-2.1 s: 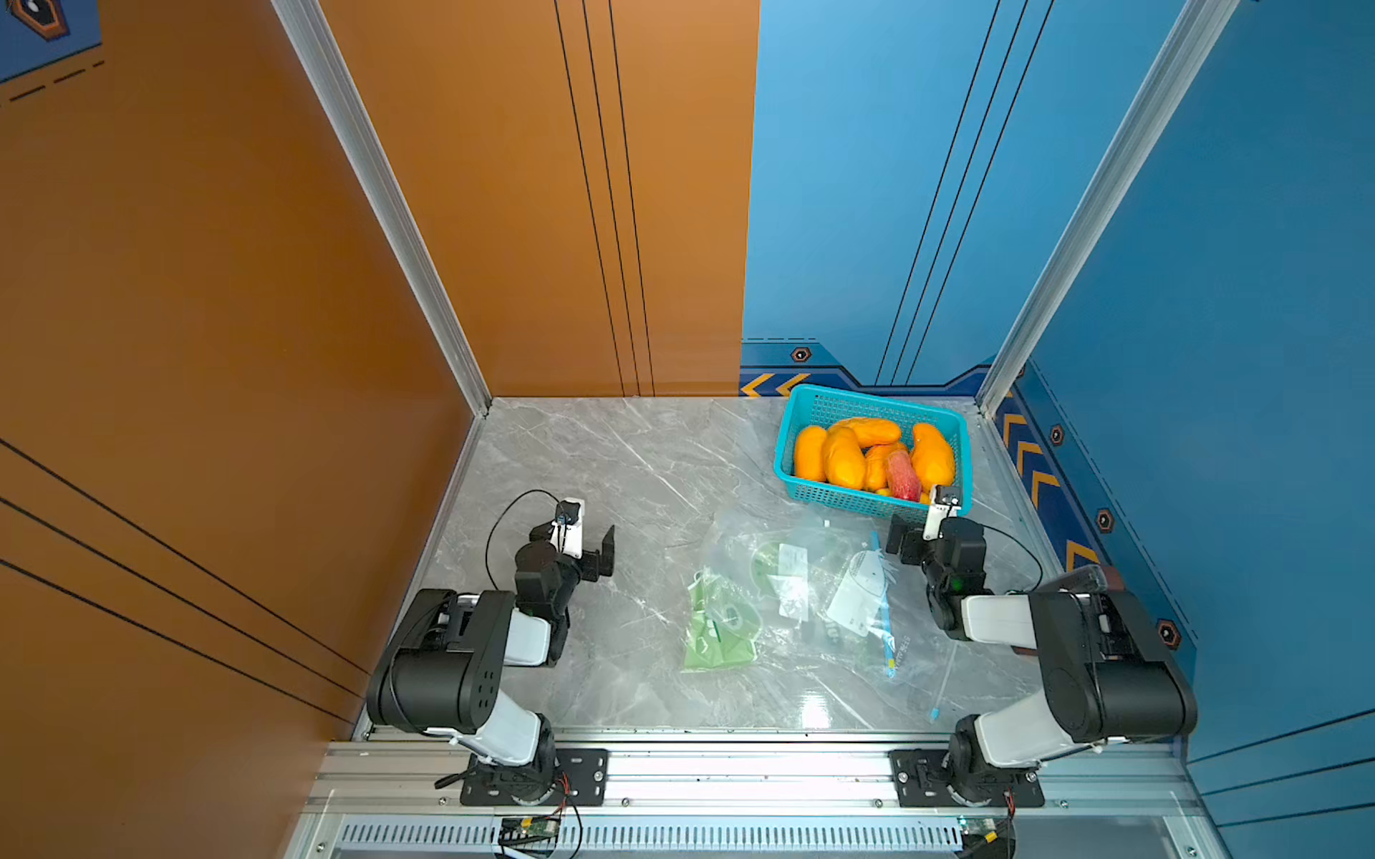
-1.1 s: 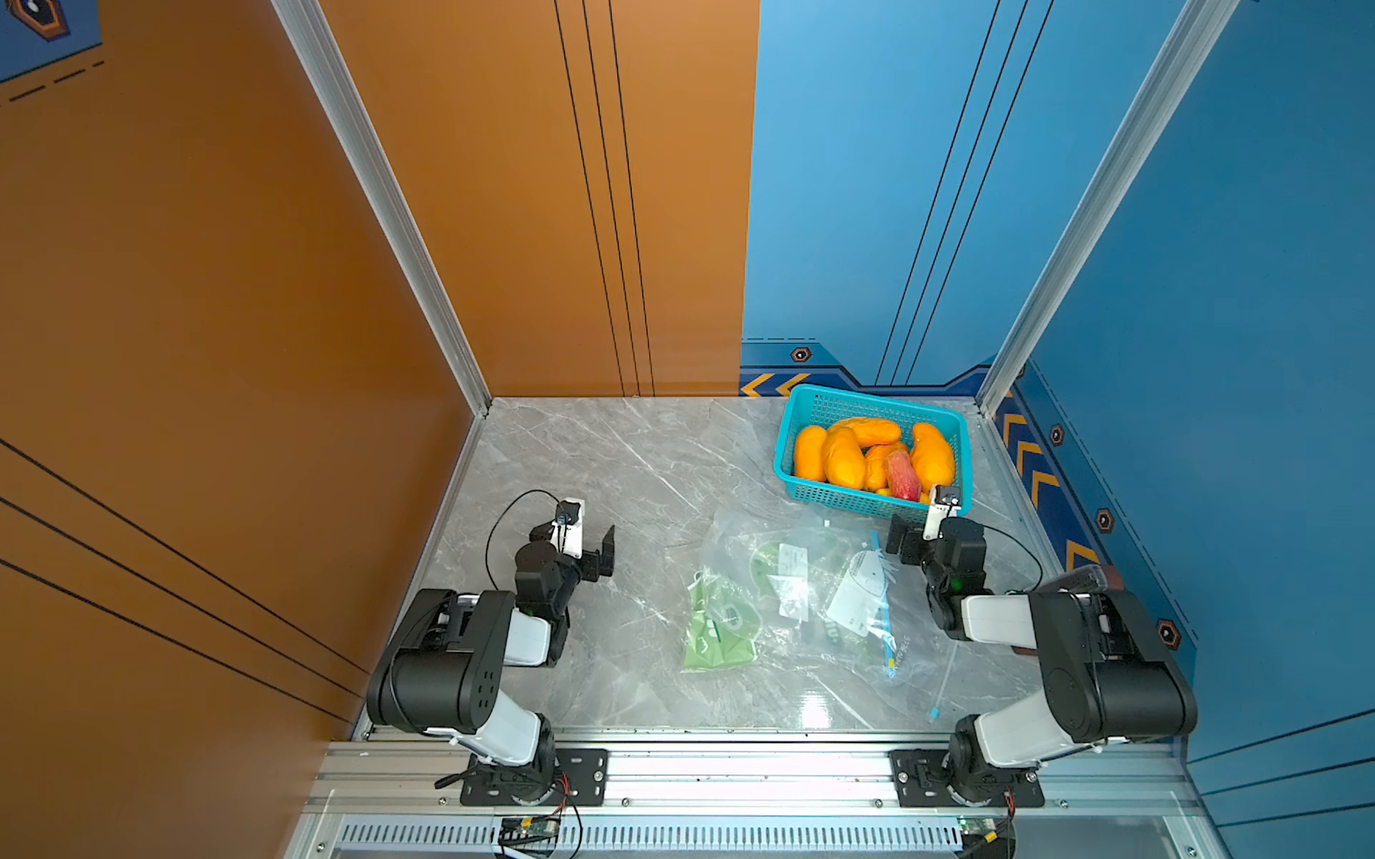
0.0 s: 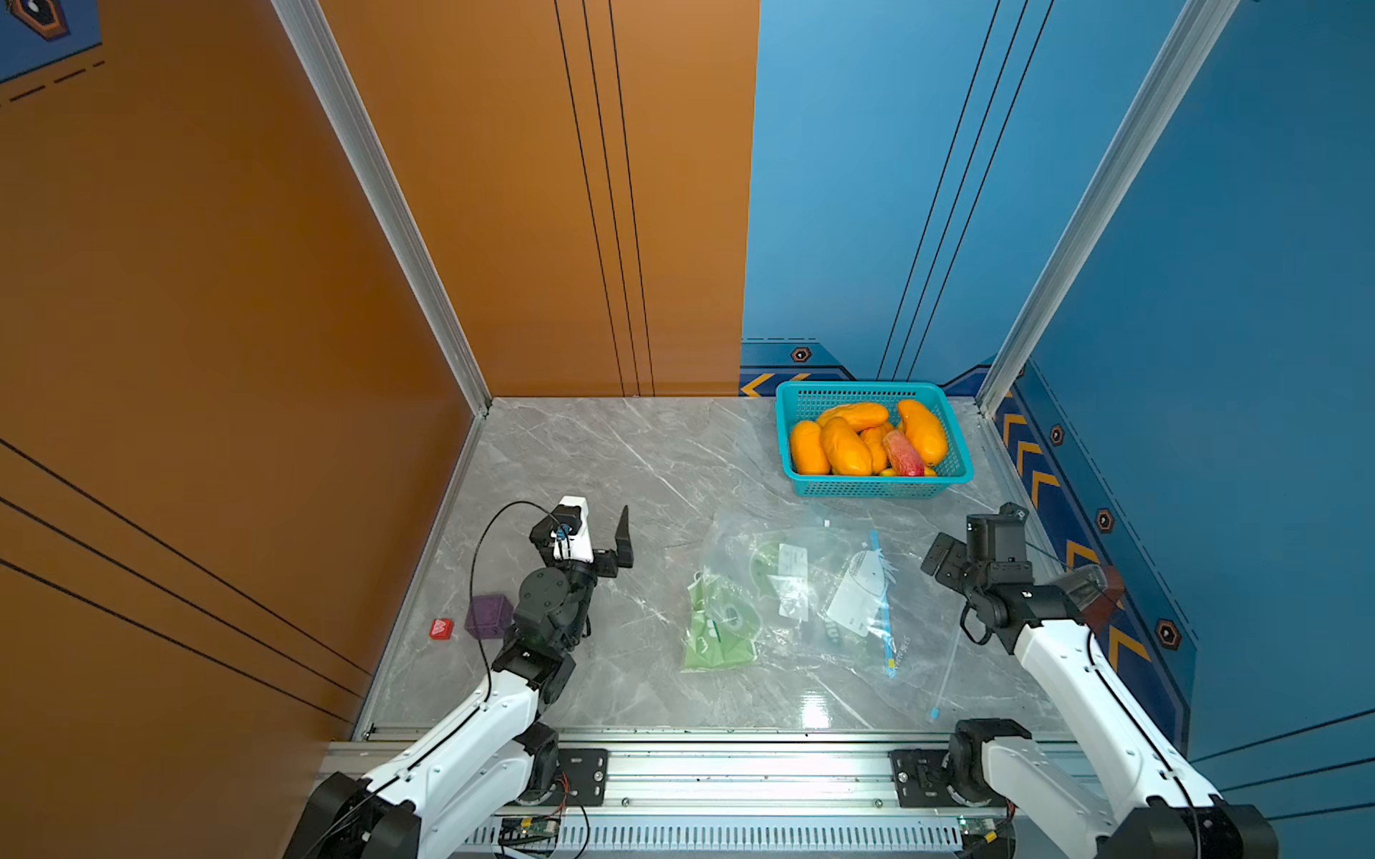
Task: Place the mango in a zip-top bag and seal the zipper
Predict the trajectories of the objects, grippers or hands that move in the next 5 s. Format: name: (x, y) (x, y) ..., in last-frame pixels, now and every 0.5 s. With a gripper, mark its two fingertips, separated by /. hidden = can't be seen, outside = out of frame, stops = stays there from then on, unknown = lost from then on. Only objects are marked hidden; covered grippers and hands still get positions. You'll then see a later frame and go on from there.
clear zip-top bag with pale zipper: (881, 599) (881, 599) (881, 599) (876, 597) (859, 588) (850, 583) (849, 580) (855, 573) (811, 554) stops
robot's left gripper: (566, 503)/(624, 509) (666, 494)/(721, 510) (758, 529)/(807, 557) (775, 565)/(810, 591) (757, 562)/(779, 576) (752, 562)/(771, 573) (751, 561)/(772, 574) (752, 529)/(780, 541) (730, 498)/(761, 502) (772, 538)/(804, 544) (798, 543)/(822, 546)
robot's right gripper: (938, 549)/(995, 578) (938, 606)/(986, 645) (930, 632)/(973, 674) (918, 632)/(954, 669) (901, 602)/(925, 636) (898, 594)/(911, 615) (908, 617)/(914, 624) (919, 593)/(920, 594) (856, 524)/(858, 525) (813, 498)/(814, 498) (820, 493)/(822, 493)

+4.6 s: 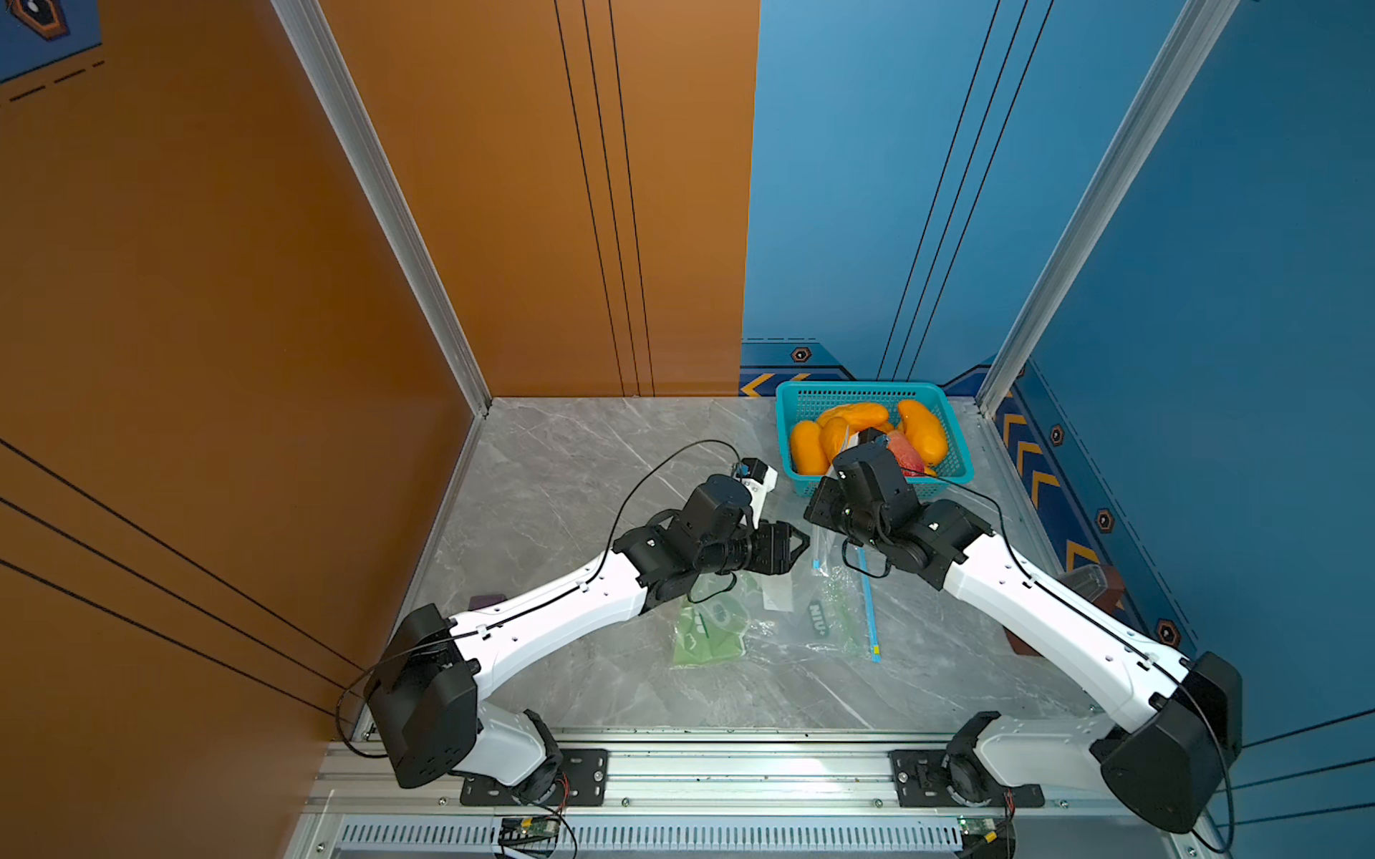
clear zip-top bag with pale zipper: (799, 550) (802, 548) (804, 544) (806, 534) (810, 524) (809, 525) (806, 528) (806, 532) stops
robot's left gripper: (780, 538)/(809, 542) (800, 543)/(822, 546) (818, 531)/(824, 532) (807, 523)/(809, 523) (805, 523)/(806, 523) (806, 526)/(806, 526) (798, 520)/(799, 520) stops
robot's right gripper: (815, 496)/(817, 497) (820, 492)/(822, 493) (820, 492)/(822, 493) (808, 484)/(833, 494) (807, 492)/(820, 497) (794, 507)/(799, 509) (793, 507)/(799, 509) (791, 507)/(795, 509) (791, 509)/(792, 509) (798, 516)/(799, 516) (800, 517)/(801, 517)

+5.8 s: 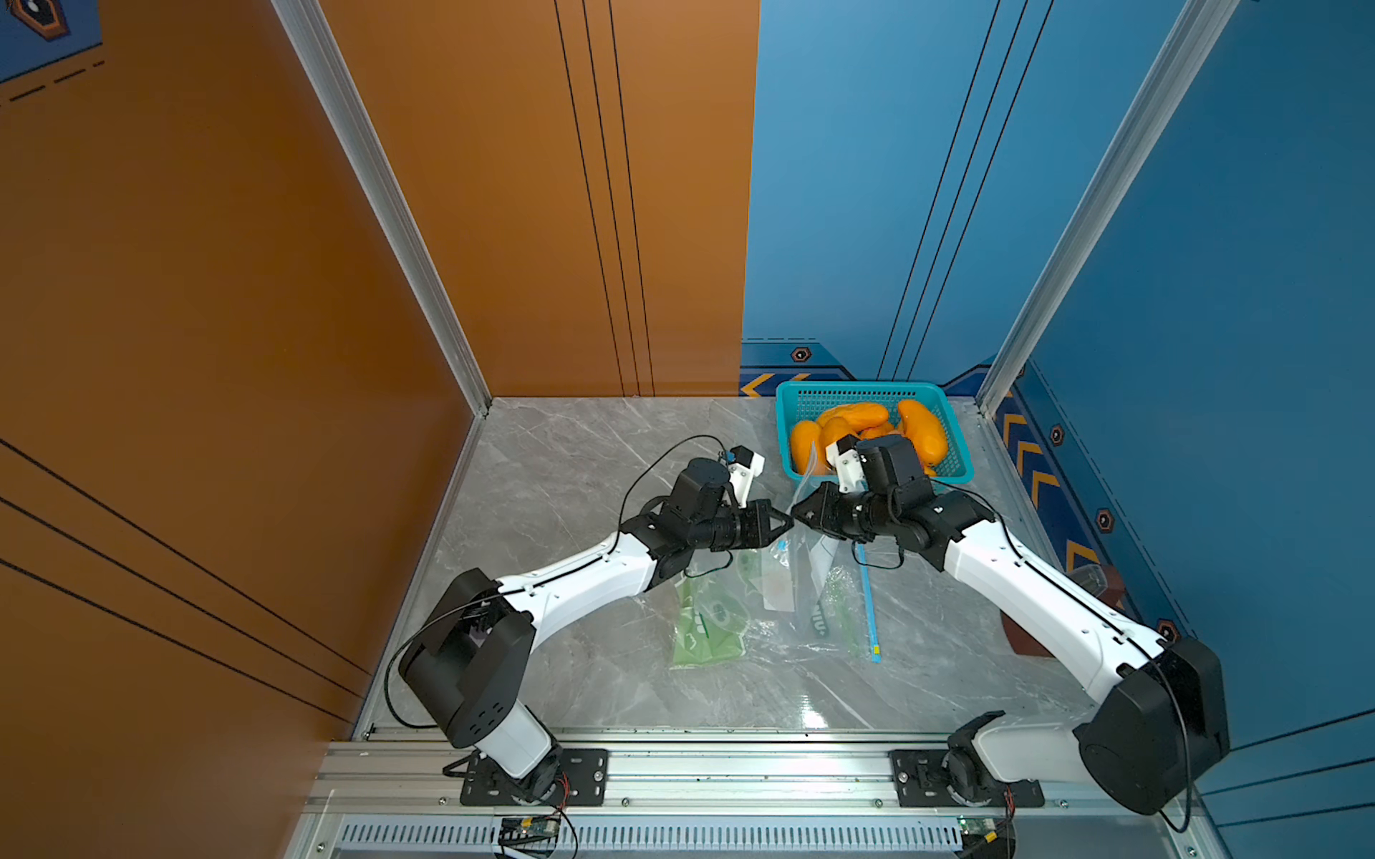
clear zip-top bag with pale zipper: (812, 541) (812, 543) (813, 544) (814, 547) (814, 548) (807, 549) (760, 484) (740, 473) (755, 486) (769, 495) (767, 490)
robot's left gripper: (792, 522)/(793, 522) (791, 523)/(792, 523) (793, 528)/(794, 528) (791, 529)/(794, 529) (786, 528)/(788, 528) (778, 513)/(779, 513) (748, 467)/(749, 467) (717, 476)/(718, 476) (751, 499)/(752, 500) (762, 504)/(762, 505) (761, 504)/(762, 504)
robot's right gripper: (792, 512)/(798, 514) (788, 511)/(794, 514) (785, 513)/(790, 516) (787, 515)/(788, 516) (789, 518)/(789, 518) (804, 522)/(805, 522) (755, 460)/(756, 460) (727, 458)/(737, 459) (759, 475)/(785, 481) (766, 479)/(795, 487) (778, 482)/(807, 491)

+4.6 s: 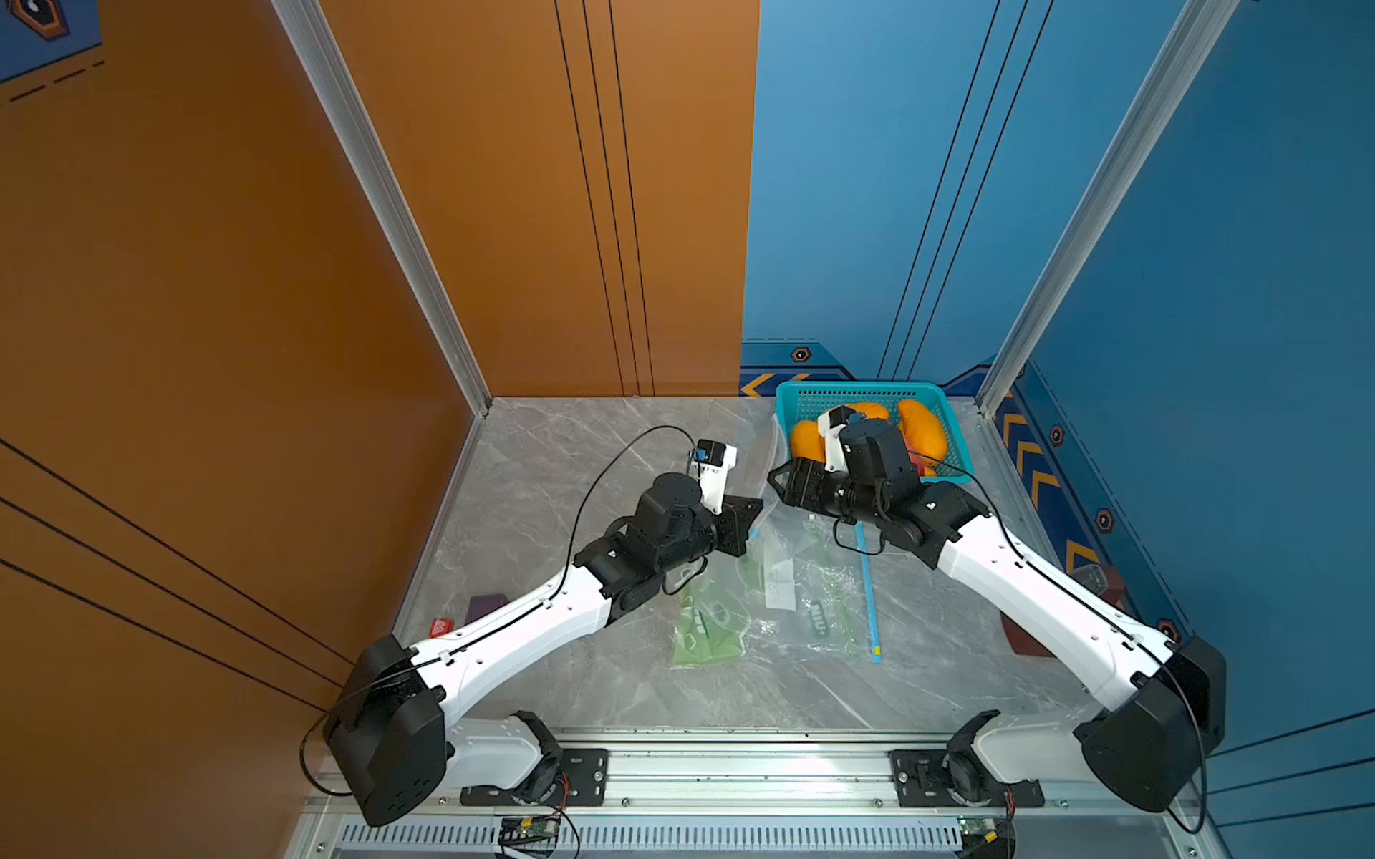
clear zip-top bag with pale zipper: (769, 494) (767, 490) (763, 485) (728, 435) (681, 397) (685, 425) (692, 427) (685, 434) stops
robot's left gripper: (762, 504)/(762, 505) (761, 503)/(761, 504) (762, 502)/(763, 503) (708, 453)/(708, 453) (659, 412)/(678, 416) (649, 465)/(689, 461) (671, 468)/(711, 463) (673, 454)/(695, 449) (673, 455)/(694, 449) (676, 452)/(677, 452) (654, 443)/(654, 443)
robot's right gripper: (769, 477)/(799, 485) (776, 484)/(806, 493) (755, 474)/(785, 484) (736, 409)/(737, 409) (686, 382)/(687, 383) (686, 414)/(686, 414) (681, 413)/(682, 413) (675, 423)/(676, 423) (674, 423)/(675, 423) (680, 424)/(681, 425) (725, 434)/(729, 434)

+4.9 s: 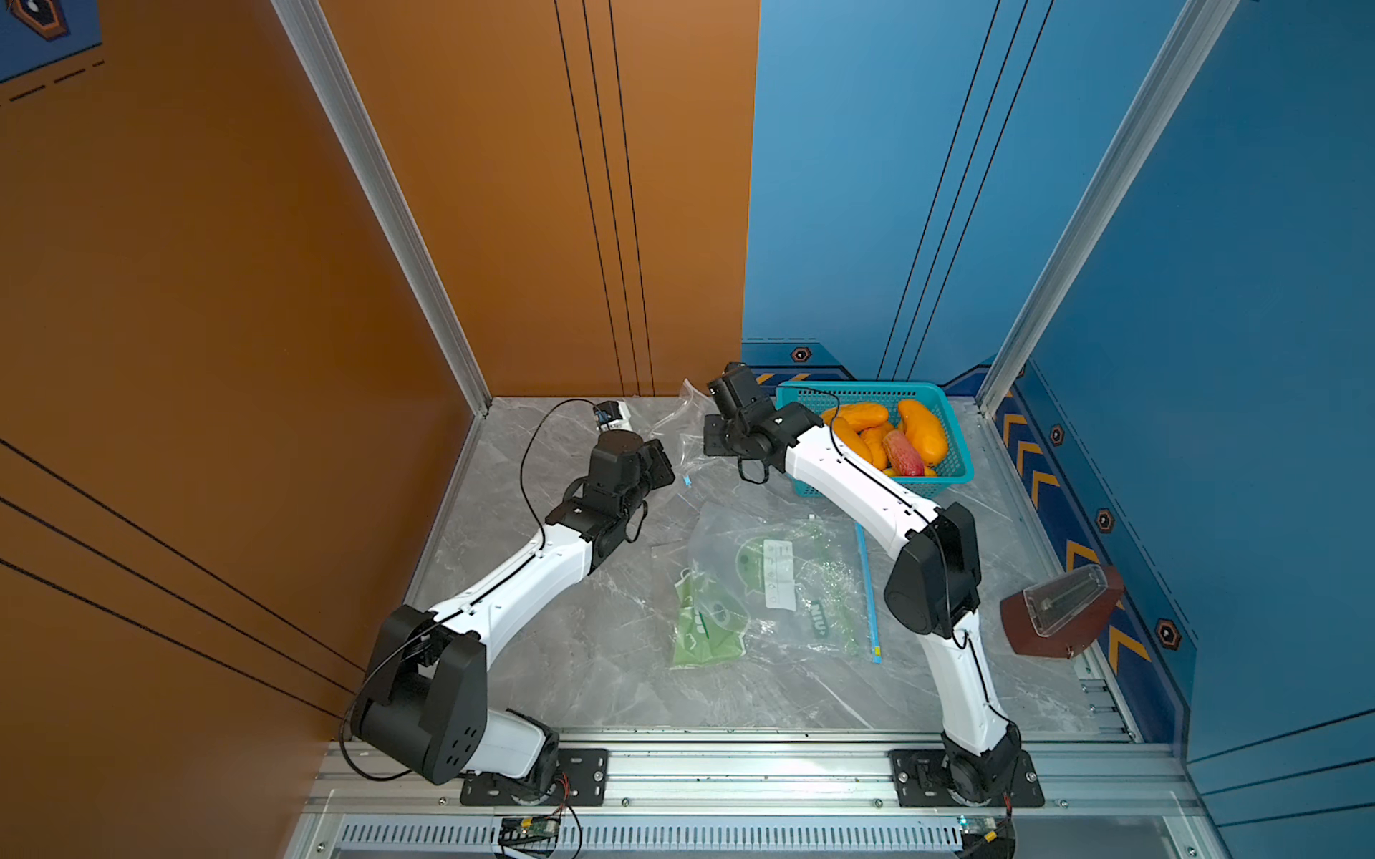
clear zip-top bag with pale zipper: (683, 436) (681, 447) (673, 450) (668, 445) (668, 456) (675, 458) (679, 462) (682, 462) (686, 462) (693, 466) (700, 477)
orange mango: (844, 447) (844, 447) (844, 447) (844, 447) (844, 447) (844, 447) (844, 447) (844, 447) (837, 439) (810, 439) (771, 467)
robot's left gripper: (656, 446)/(656, 445) (666, 453)/(667, 453) (670, 454)/(670, 453) (628, 451)/(629, 450) (641, 458)/(641, 458) (647, 459)/(648, 459) (653, 461)/(653, 461) (656, 463)/(656, 463) (661, 460)/(662, 460) (671, 461)/(671, 461) (680, 460)/(680, 460)
robot's right gripper: (720, 433)/(721, 433) (696, 437)/(728, 439) (676, 448)/(716, 453) (701, 452)/(731, 456) (680, 449)/(722, 449) (773, 377)/(819, 383) (826, 441)/(874, 442) (822, 448)/(869, 446) (823, 447)/(855, 446) (751, 421)/(783, 427) (682, 467)/(711, 477)

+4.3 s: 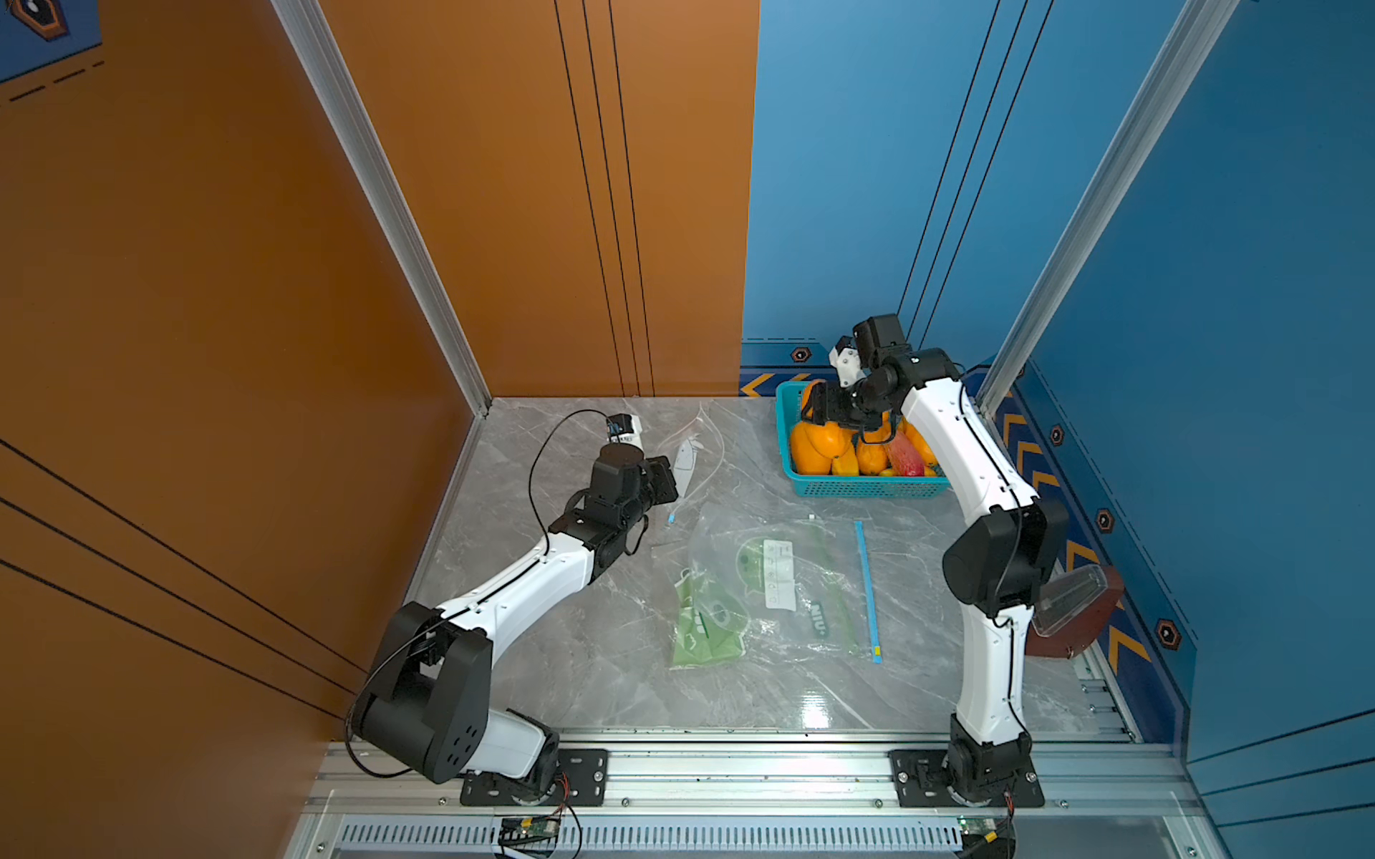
clear zip-top bag with pale zipper: (690, 462) (697, 472) (705, 483) (710, 492) (703, 494) (697, 495) (694, 492) (687, 479) (667, 435) (662, 462) (661, 476)
orange mango: (825, 427) (787, 456) (748, 484) (716, 506) (707, 500) (699, 496) (694, 494) (691, 489) (681, 475) (637, 510) (620, 525)
robot's left gripper: (665, 461)/(666, 461) (676, 460)/(676, 460) (683, 462)/(683, 462) (708, 475)/(708, 475) (706, 489)/(706, 489) (685, 478)/(685, 478) (680, 471)/(680, 471) (666, 466)/(667, 466) (603, 434)/(603, 434) (632, 446)/(632, 446) (662, 456)/(662, 455)
robot's right gripper: (804, 417)/(837, 421) (691, 458)/(720, 465) (687, 473)/(716, 486) (699, 485)/(729, 499) (697, 471)/(731, 492) (704, 454)/(743, 469) (730, 470)/(760, 477) (723, 474)/(724, 475) (679, 399)/(681, 399) (687, 435)/(712, 435) (790, 394)/(828, 396)

